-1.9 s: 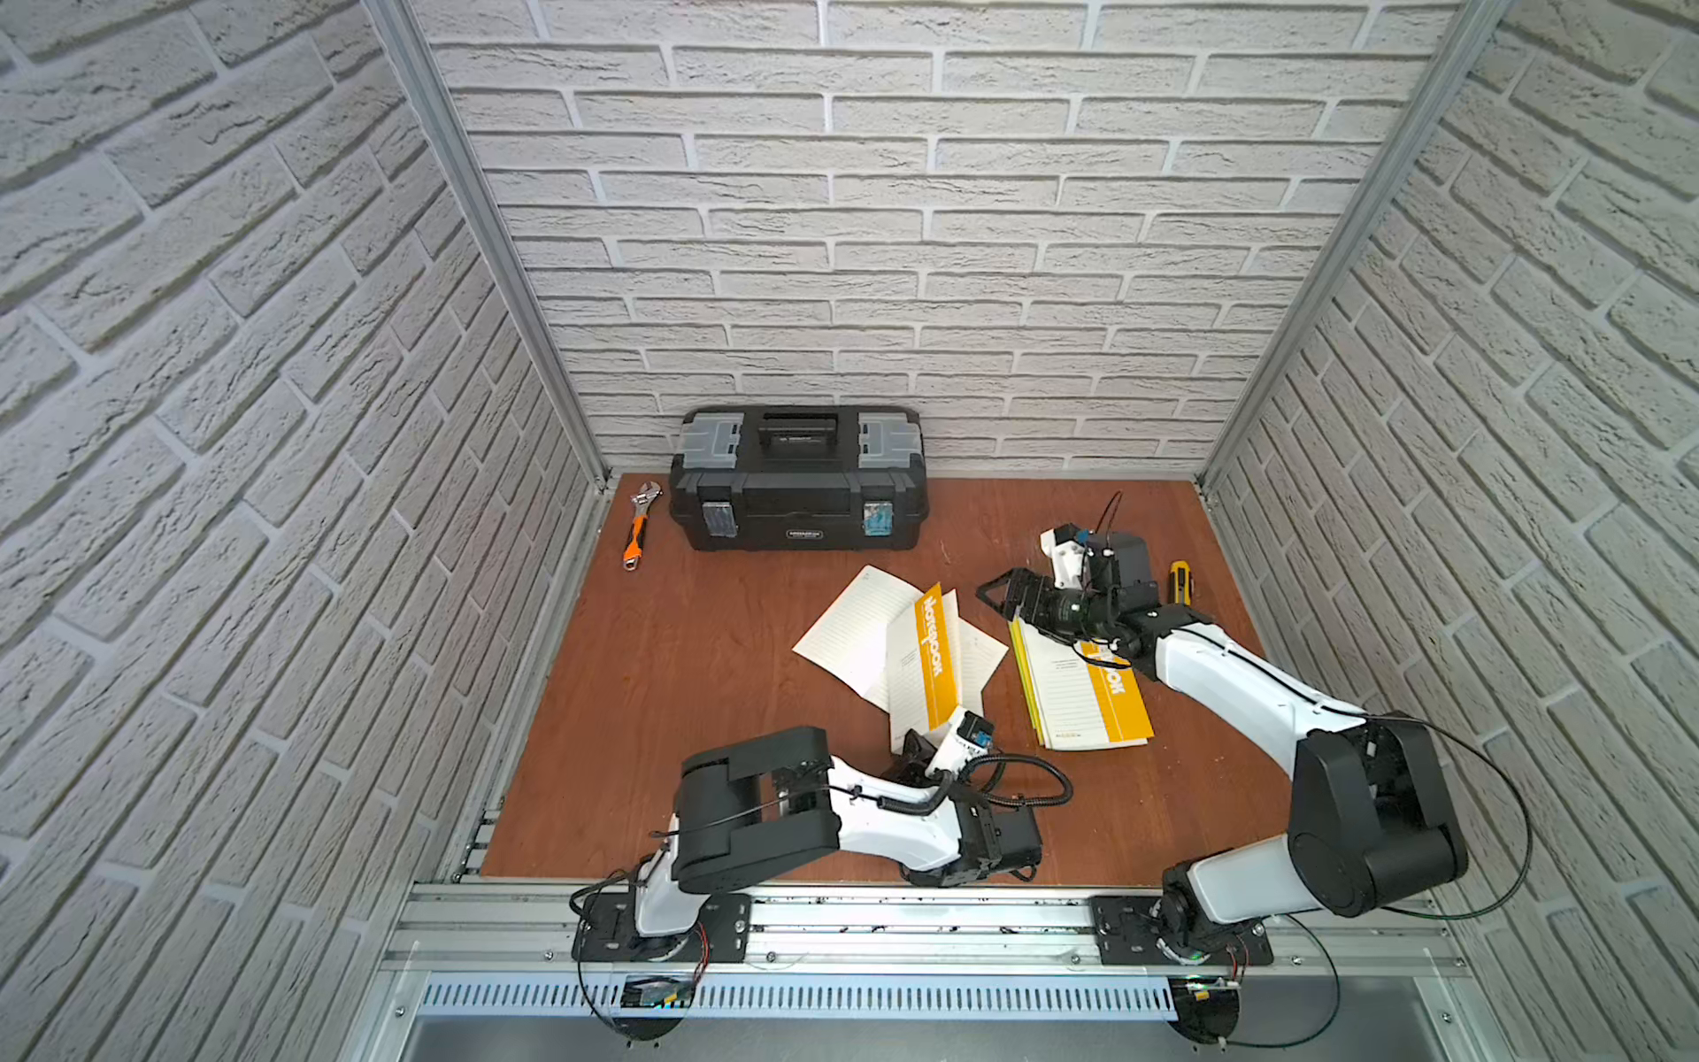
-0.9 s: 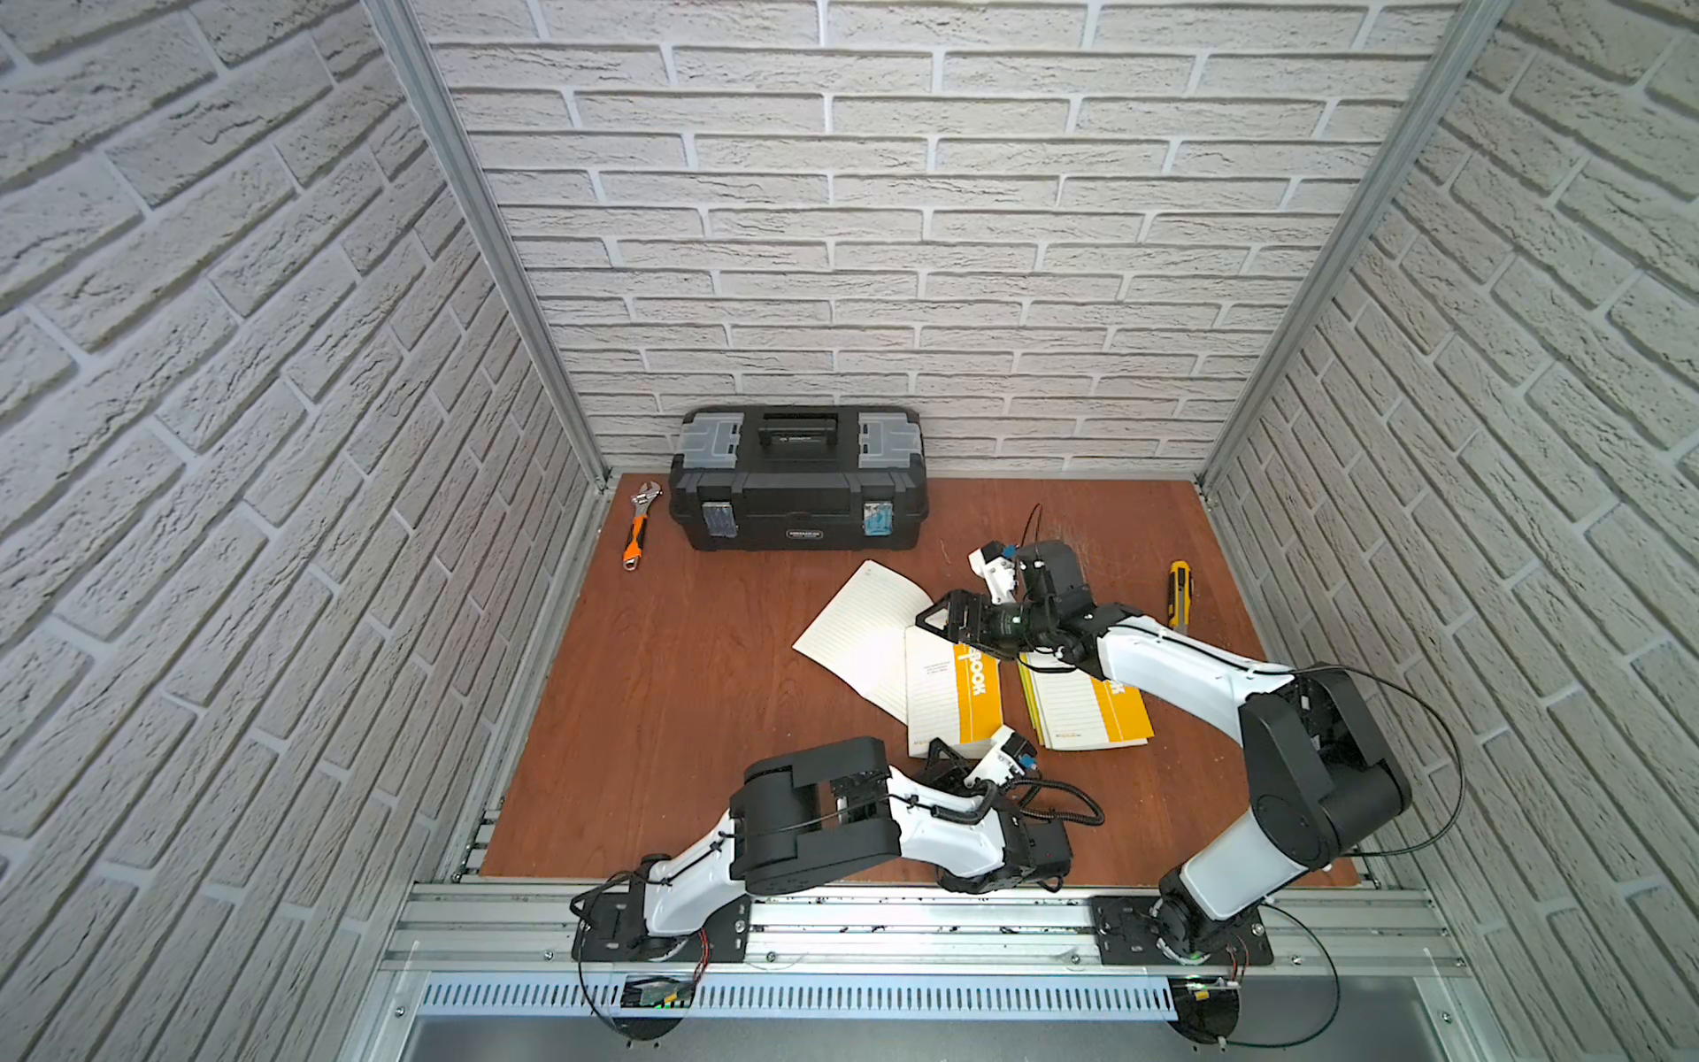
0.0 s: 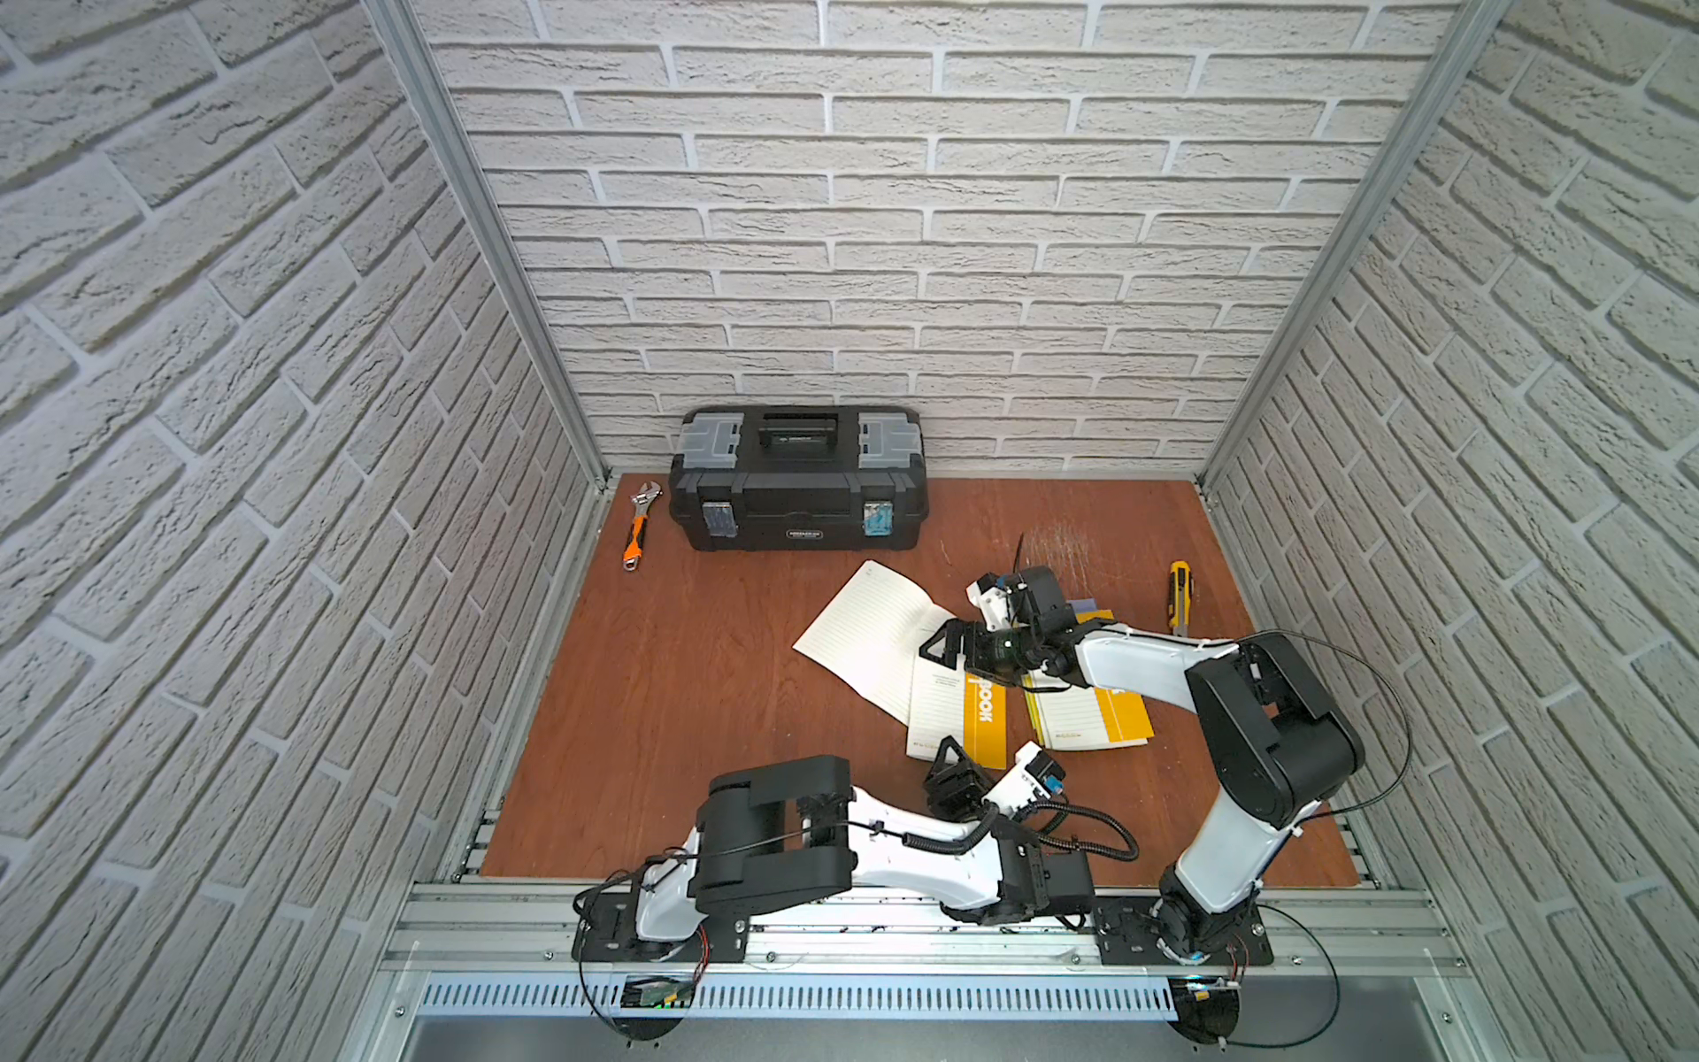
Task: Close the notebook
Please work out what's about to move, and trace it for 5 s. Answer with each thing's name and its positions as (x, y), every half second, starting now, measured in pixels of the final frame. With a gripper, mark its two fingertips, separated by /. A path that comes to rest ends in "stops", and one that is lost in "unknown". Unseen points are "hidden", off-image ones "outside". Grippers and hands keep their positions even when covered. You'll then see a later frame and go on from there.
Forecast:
robot's left gripper: (948, 741)/(974, 767) (899, 725)/(937, 749) (864, 728)/(897, 730) (847, 739)/(869, 727) (872, 744)/(888, 733) (906, 736)/(920, 726) (925, 735)/(932, 730) (931, 732)/(936, 729) (941, 709)/(946, 706) (933, 692)/(940, 689) (910, 718)/(925, 713)
robot's right gripper: (920, 652)/(963, 667) (920, 653)/(962, 666) (920, 651)/(963, 663) (923, 652)/(965, 664) (923, 653)/(965, 665) (923, 653)/(965, 665) (922, 653)/(964, 665) (923, 655)/(965, 667) (931, 620)/(972, 629) (947, 623)/(987, 632) (946, 627)/(985, 638)

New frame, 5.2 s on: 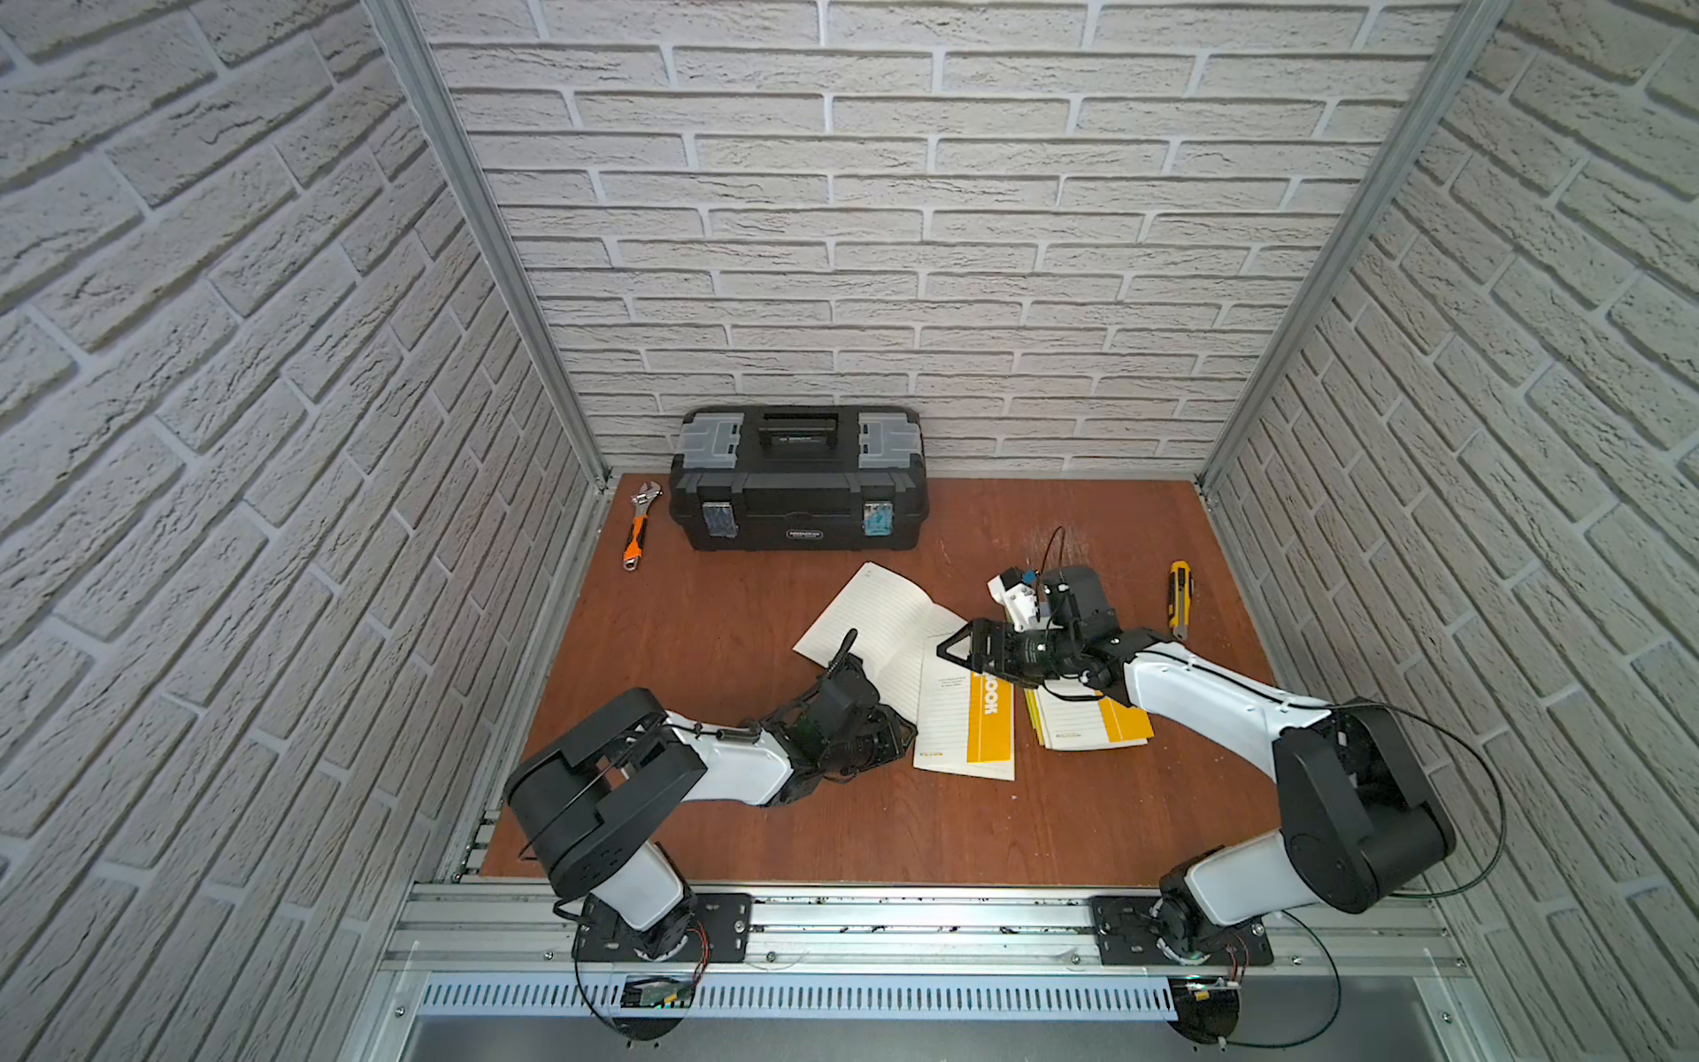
white and yellow notebook: (966, 717) (969, 717) (978, 700) (982, 681) (1017, 657) (1092, 636) (1099, 624) (1097, 649) (1098, 665) (1094, 679) (1090, 682)
robot's left gripper: (901, 738)/(915, 732) (919, 739)/(935, 730) (944, 744)/(945, 743) (962, 703)/(963, 702) (995, 688)/(996, 687) (1070, 671)/(1071, 671) (1079, 666)/(1080, 665) (1082, 690)/(1083, 689) (1088, 701)/(1089, 700) (1081, 716)/(1081, 715) (1073, 717)/(1074, 717)
robot's right gripper: (940, 650)/(979, 664) (940, 671)/(981, 685) (940, 674)/(981, 688) (945, 646)/(984, 658) (1047, 579)/(1092, 596) (1071, 596)/(1113, 620) (1074, 598)/(1117, 623) (1068, 600)/(1110, 625) (1058, 609)/(1098, 636) (1054, 618)/(1094, 646) (1050, 638)/(1091, 666)

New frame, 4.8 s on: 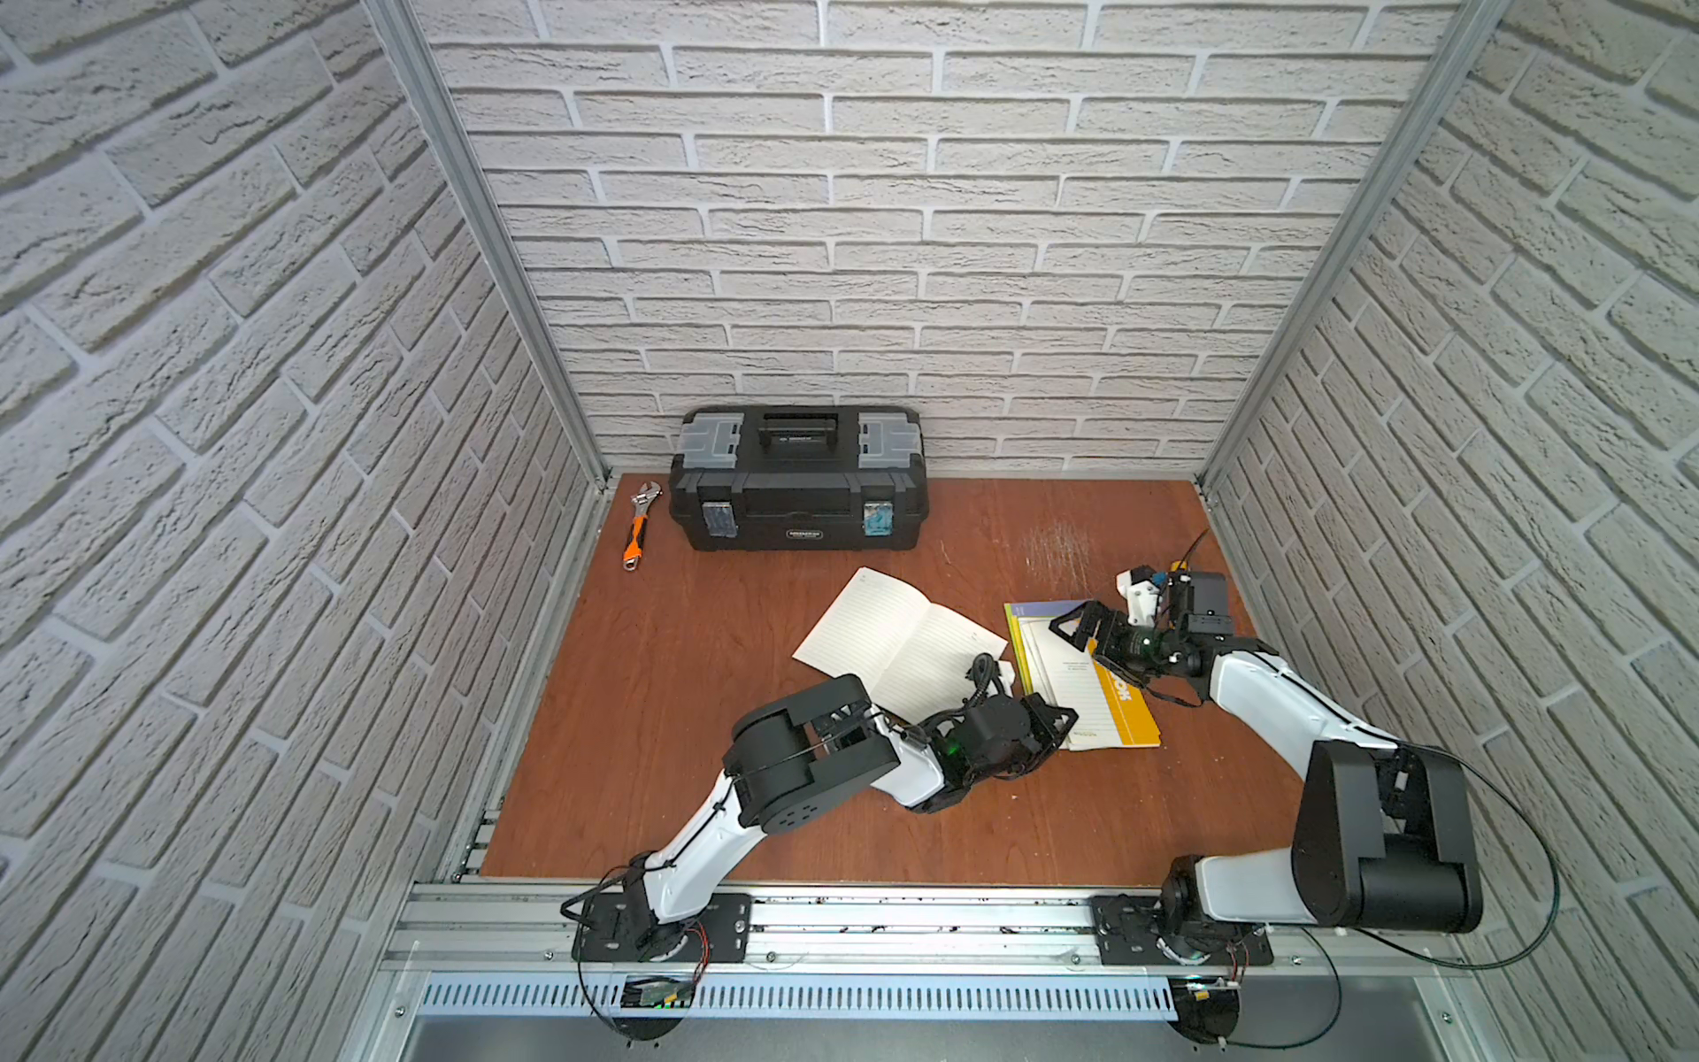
robot's left gripper: (1076, 717)/(1076, 717) (1073, 717)/(1073, 717) (1056, 727)/(1094, 698) (1007, 733)/(1065, 720) (873, 714)/(928, 699) (827, 695)/(871, 680) (827, 717)/(856, 692) (832, 709)/(855, 686) (836, 694)/(850, 675) (847, 673)/(854, 660) (856, 669)/(857, 669)
robot's right gripper: (1053, 625)/(1093, 653) (1047, 643)/(1087, 672) (1046, 639)/(1084, 667) (1046, 639)/(1085, 667) (1056, 629)/(1099, 655) (985, 637)/(1030, 652) (936, 659)/(983, 672) (921, 661)/(969, 672) stops

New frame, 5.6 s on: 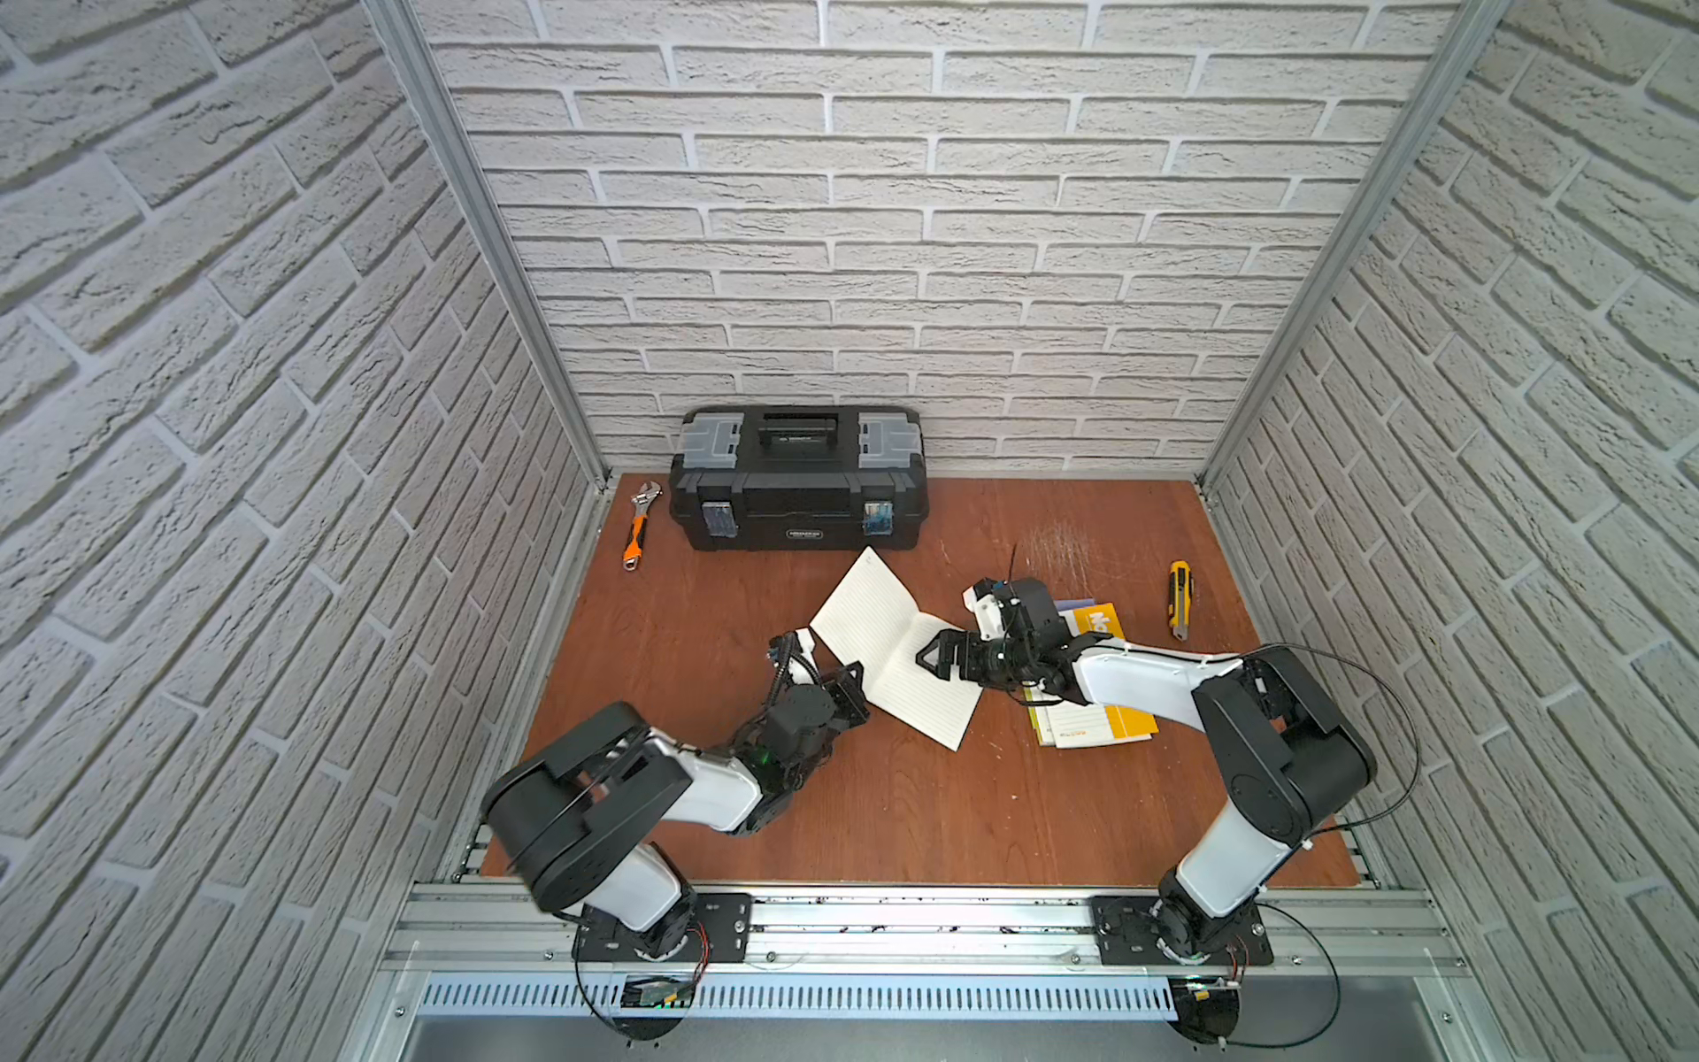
white and yellow notebook: (900, 650) (860, 658) (873, 666) (876, 664) (889, 673) (912, 682) (916, 685) (918, 685) (918, 712) stops
robot's left gripper: (859, 668)/(860, 668) (827, 675)/(828, 674) (835, 694)/(836, 694) (847, 703)/(848, 703) (877, 722)/(877, 722) (892, 729)/(892, 730) (895, 729)/(895, 729) (896, 730)/(897, 730) (896, 729)/(897, 730) (865, 717)/(898, 727) (866, 745)/(928, 768)
robot's right gripper: (917, 659)/(962, 669) (917, 655)/(963, 664) (918, 650)/(964, 658) (941, 633)/(984, 646) (946, 614)/(988, 628) (914, 606)/(955, 617) (872, 623)/(918, 626) (882, 585)/(931, 582) (863, 657)/(912, 656) (865, 675)/(912, 676) (858, 670)/(903, 671)

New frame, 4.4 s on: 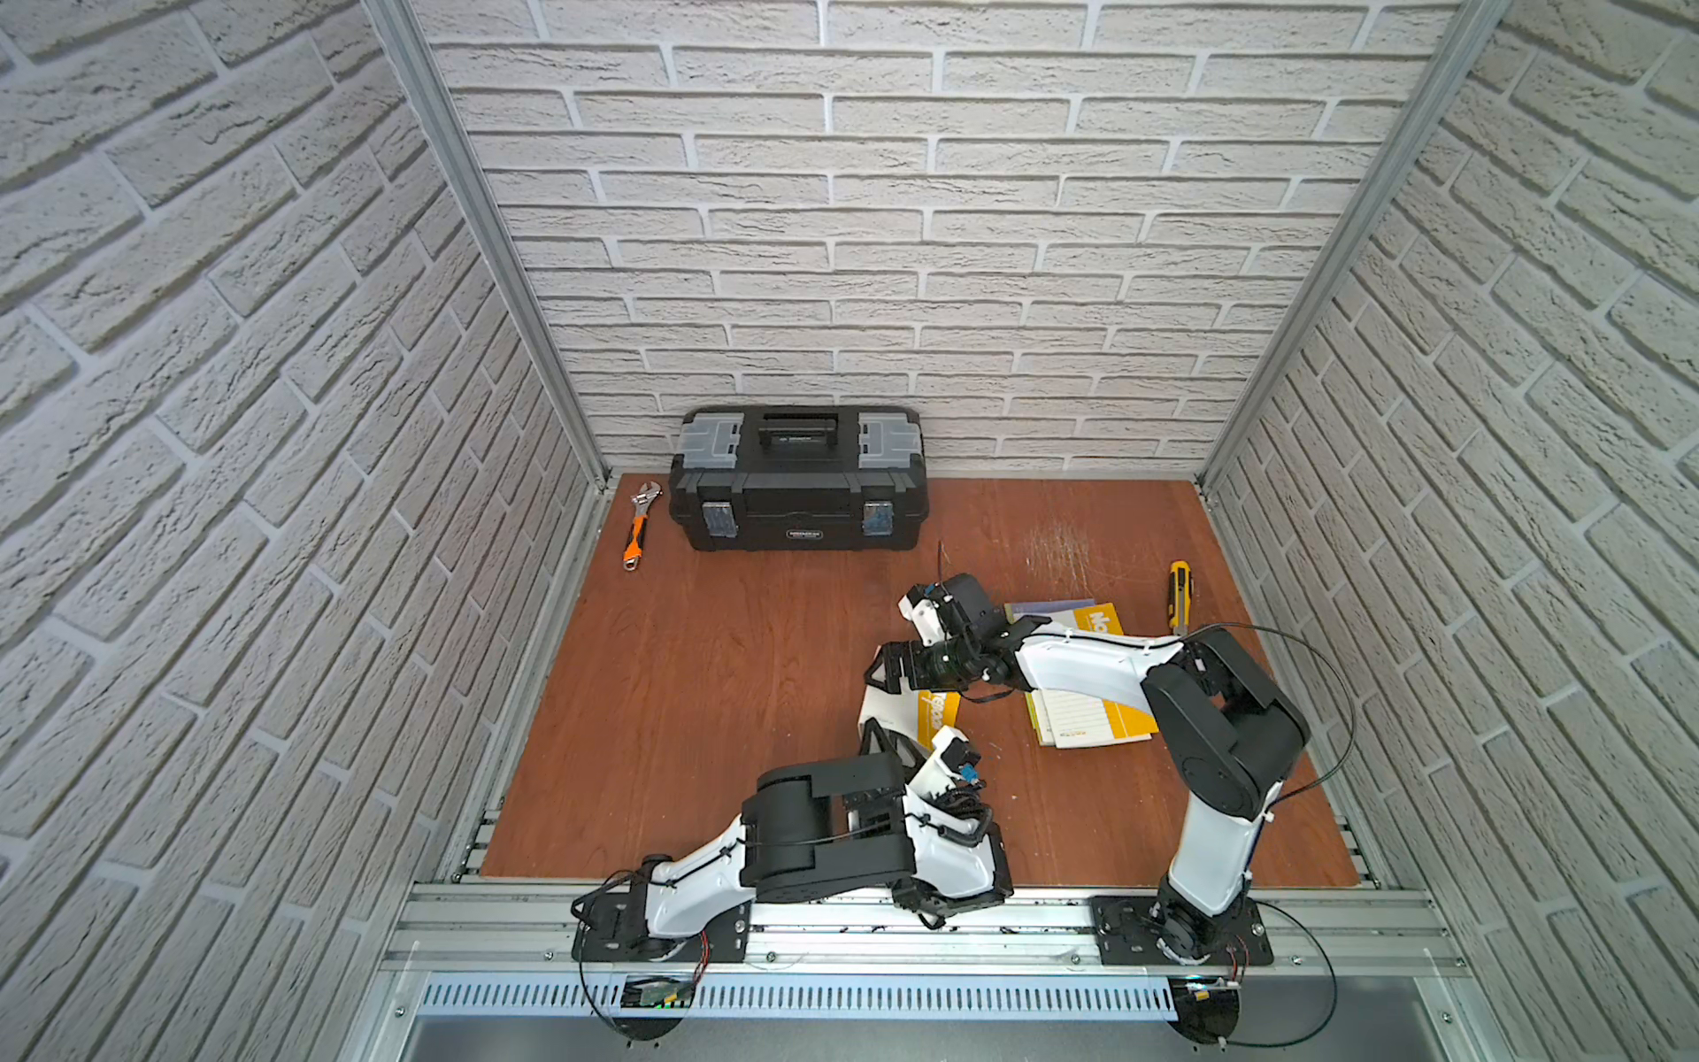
white and yellow notebook: (910, 720) (913, 717) (911, 717) (908, 717) (903, 717) (899, 717) (897, 717) (906, 712) (923, 694) (946, 655) (1015, 630)
robot's left gripper: (869, 721)/(891, 728) (872, 743)/(929, 762) (805, 739)/(877, 772) (804, 719)/(842, 703) (831, 744)/(863, 721) (832, 757)/(858, 741) (850, 739)/(868, 726) (880, 736)/(885, 732) (883, 717)/(884, 716) (894, 706)/(895, 706) (998, 637)/(999, 636)
robot's right gripper: (867, 677)/(915, 677) (859, 671)/(905, 671) (856, 668)/(901, 670) (862, 669)/(906, 671) (862, 668)/(906, 670) (868, 679)/(912, 682) (868, 678)/(912, 681) (869, 678)/(912, 681) (874, 668)/(917, 672) (929, 614)/(973, 617) (1057, 596)/(1108, 613)

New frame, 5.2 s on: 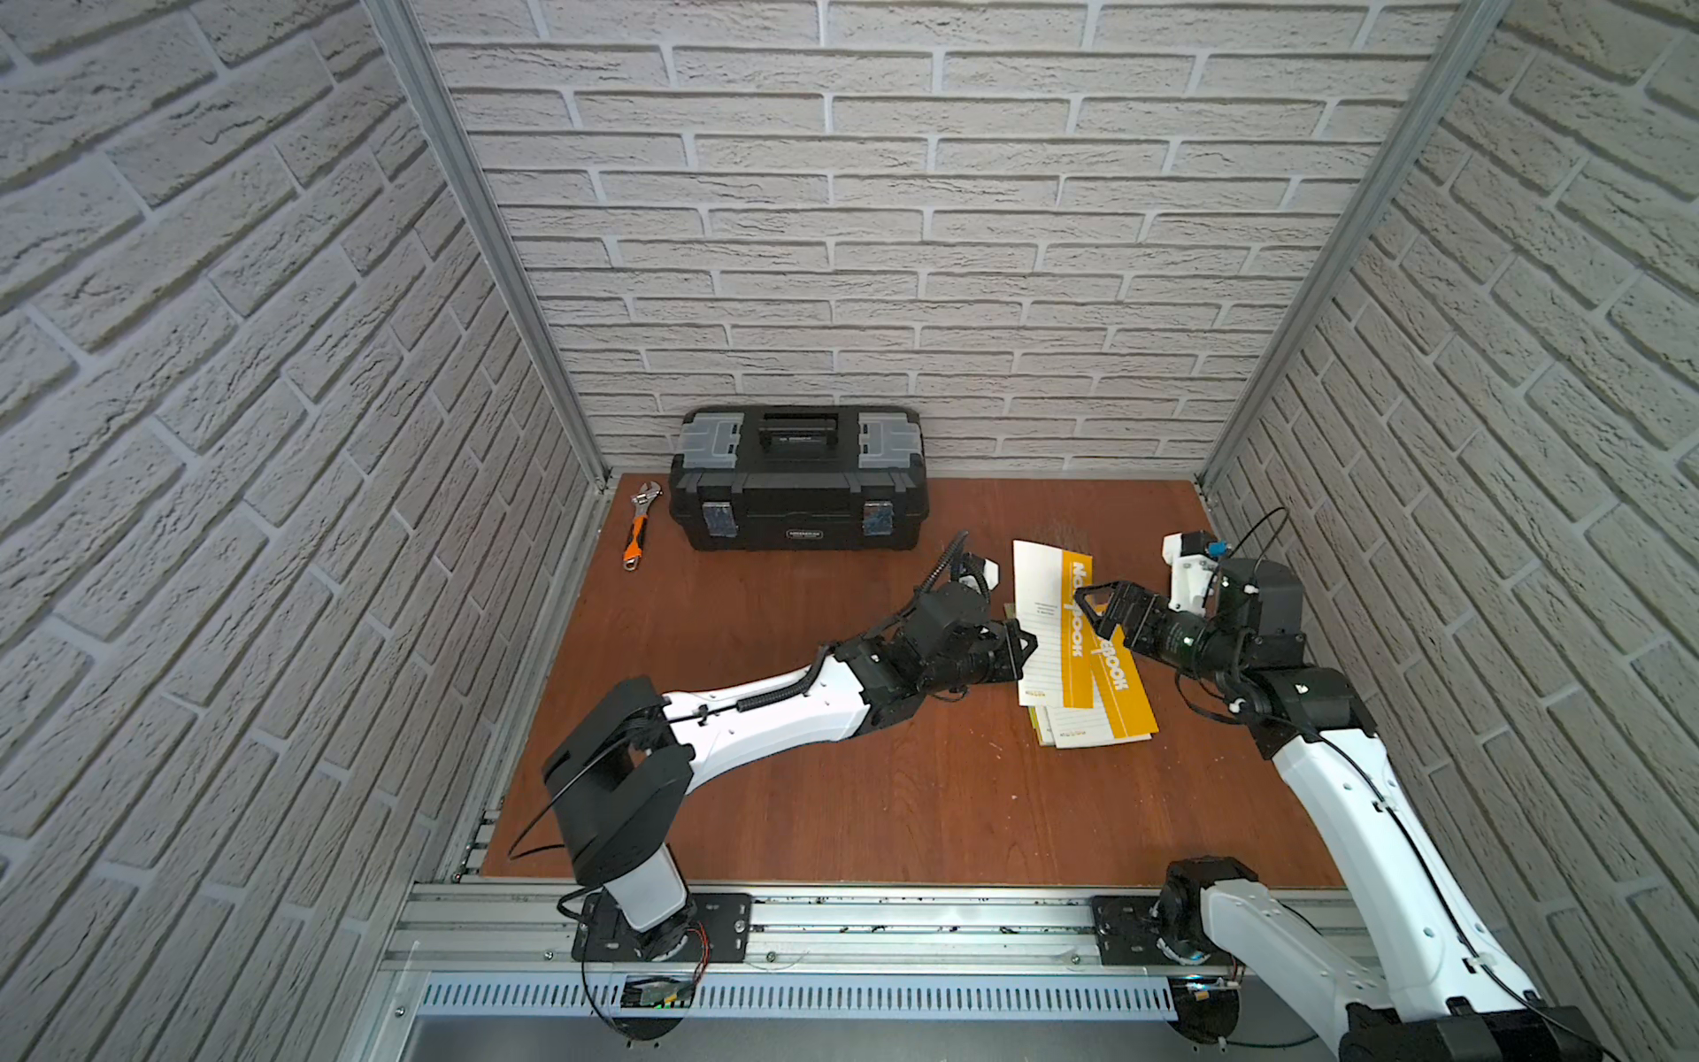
white and yellow notebook: (1054, 624) (1083, 629) (1091, 642) (1095, 654) (1092, 666) (1088, 678) stops
robot's left gripper: (1035, 644)/(1036, 643) (1074, 632)/(1076, 632) (1080, 656)/(1081, 656) (1083, 671)/(1084, 671) (1071, 686)/(1072, 685) (1064, 695)/(1065, 694) (1058, 698)/(1059, 698) (1050, 701)/(1062, 693) (984, 695)/(1014, 682) (766, 597)/(835, 595) (664, 675)/(736, 673)
robot's right gripper: (1079, 593)/(1129, 615) (1084, 598)/(1128, 624) (1077, 600)/(1119, 627) (1066, 609)/(1107, 636) (1058, 616)/(1097, 644) (1048, 629)/(1087, 657) (1044, 636)/(1084, 665) (1044, 637)/(1083, 666) (1044, 637)/(1083, 666) (1047, 624)/(1087, 652) (1064, 606)/(1104, 626)

